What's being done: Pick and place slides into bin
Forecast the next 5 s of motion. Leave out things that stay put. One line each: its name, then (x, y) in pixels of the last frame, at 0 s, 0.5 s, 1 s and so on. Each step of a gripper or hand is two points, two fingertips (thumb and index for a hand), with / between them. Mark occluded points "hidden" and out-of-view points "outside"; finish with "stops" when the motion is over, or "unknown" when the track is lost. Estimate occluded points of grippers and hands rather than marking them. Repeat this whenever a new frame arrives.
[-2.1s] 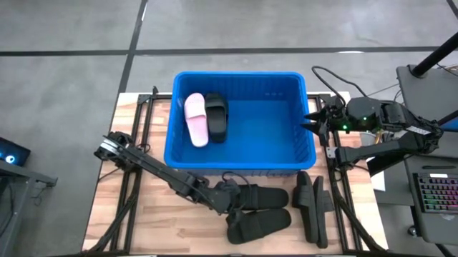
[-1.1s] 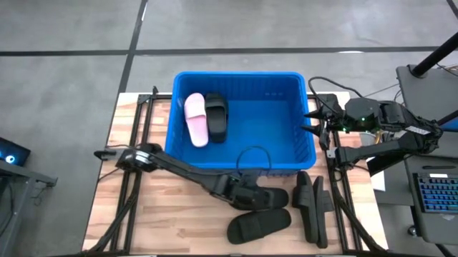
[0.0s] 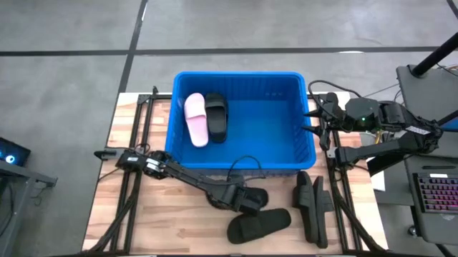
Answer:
black slide sandal: (237, 198) (230, 196) (230, 196) (228, 198) (224, 200) (229, 201) (240, 160) (245, 130) (243, 122) (240, 121) (239, 124)
robot's left gripper: (231, 197)/(247, 200) (225, 199)/(242, 201) (217, 197)/(234, 198) (209, 203)/(225, 200) (211, 202)/(217, 202) (217, 198)/(217, 198) (243, 149)/(243, 149) (241, 104)/(241, 104) (243, 108)/(243, 108) (238, 105)/(238, 105) (237, 105)/(238, 111)

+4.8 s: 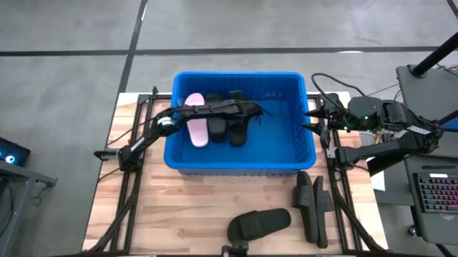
robot's left gripper: (236, 105)/(237, 107) (236, 107)/(237, 121) (236, 99)/(238, 114) (236, 110)/(238, 125) (253, 144)/(256, 157) (249, 183)/(259, 197) (251, 213)/(266, 220) (239, 235)/(256, 237) (240, 231)/(257, 232) (248, 225)/(262, 223) (255, 227)/(259, 227)
robot's right gripper: (302, 124)/(304, 115) (302, 124)/(304, 115) (302, 124)/(304, 115) (302, 124)/(304, 115) (301, 125)/(304, 115) (301, 126)/(303, 117) (305, 148)/(301, 138) (307, 157)/(302, 146) stops

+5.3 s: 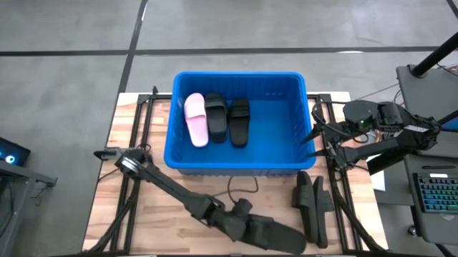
black slide sandal: (270, 235) (263, 175) (250, 146) (249, 139) (250, 137) (259, 124) (274, 111) (268, 112) (263, 117) stops
robot's left gripper: (262, 232)/(262, 232) (250, 174)/(250, 174) (236, 141)/(236, 141) (236, 138)/(236, 138) (236, 136)/(236, 136) (240, 121)/(241, 123) (230, 92)/(238, 101) (240, 107)/(248, 117) (246, 102)/(254, 113) (239, 97)/(247, 107) (245, 94)/(253, 104)
robot's right gripper: (306, 156)/(301, 145) (326, 160)/(317, 147) (304, 157)/(300, 145) (299, 148)/(297, 139) (284, 146)/(282, 141) (289, 134)/(288, 132) (299, 126)/(299, 122) (286, 128)/(285, 125) (276, 133)/(275, 130) (273, 132)/(272, 129) (273, 131)/(272, 129)

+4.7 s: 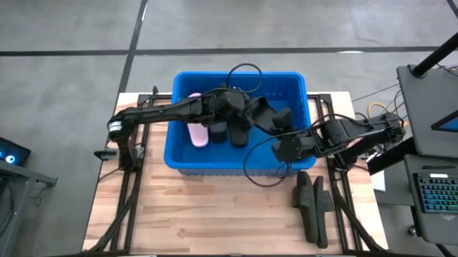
black slide sandal: (263, 116) (264, 113) (260, 106) (249, 107) (244, 120) (241, 119) stops
hand on the left: outside outside outside outside outside outside (220, 254)/(203, 252) (222, 256)/(213, 252) outside outside outside
robot's left gripper: (243, 97)/(250, 107) (246, 95)/(251, 102) (253, 88)/(253, 88) (252, 91)/(252, 91) (252, 105)/(252, 105) (244, 106)/(244, 106) (238, 105)/(239, 111) (234, 101)/(237, 116) (244, 113)/(246, 126) (240, 108)/(238, 127) (211, 103)/(205, 124)
robot's right gripper: (273, 132)/(272, 130) (272, 130)/(271, 128) (272, 130)/(271, 125) (275, 132)/(277, 122) (294, 122)/(297, 112) (302, 116)/(305, 106) (301, 119)/(303, 110) (302, 121)/(303, 112) (301, 124)/(302, 115) (295, 166)/(293, 157) (291, 187)/(289, 173)

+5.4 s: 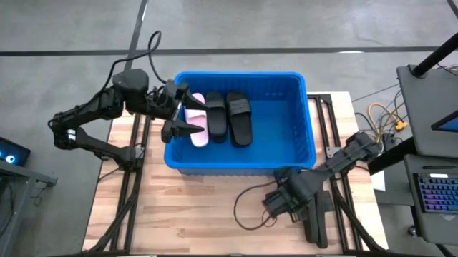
black slide sandal: (306, 206) (306, 206) (306, 206) (301, 207) (295, 210) (273, 193) (266, 151) (268, 128) (270, 124) (267, 119) (264, 119)
robot's left gripper: (209, 109)/(204, 128) (209, 111)/(205, 130) (207, 113)/(202, 132) (207, 113)/(202, 131) (207, 113)/(202, 131) (207, 112)/(203, 130) (206, 105)/(200, 123) (205, 94)/(201, 113) (205, 91)/(203, 110) stops
robot's right gripper: (290, 202)/(285, 189) (296, 210)/(289, 199) (301, 206)/(293, 197) (295, 198)/(294, 197) (285, 199)/(285, 199) (267, 184)/(267, 184) (265, 131)/(265, 131) (265, 113)/(265, 113) (266, 111)/(266, 111) (263, 109)/(263, 108) (262, 109)/(259, 102)

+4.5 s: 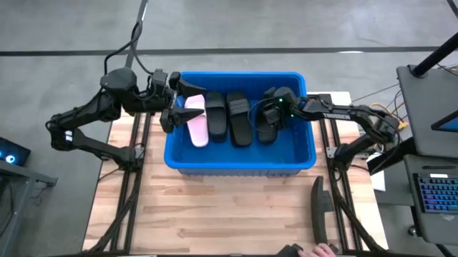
robot's right gripper: (263, 109)/(263, 108) (262, 109)/(259, 102) (265, 109)/(263, 98) (263, 100)/(265, 89) (281, 141)/(280, 130) (312, 190)/(312, 178) (327, 212)/(331, 201) (335, 215)/(339, 205) (333, 216)/(336, 205) (330, 213)/(332, 203) (330, 208)/(330, 208)

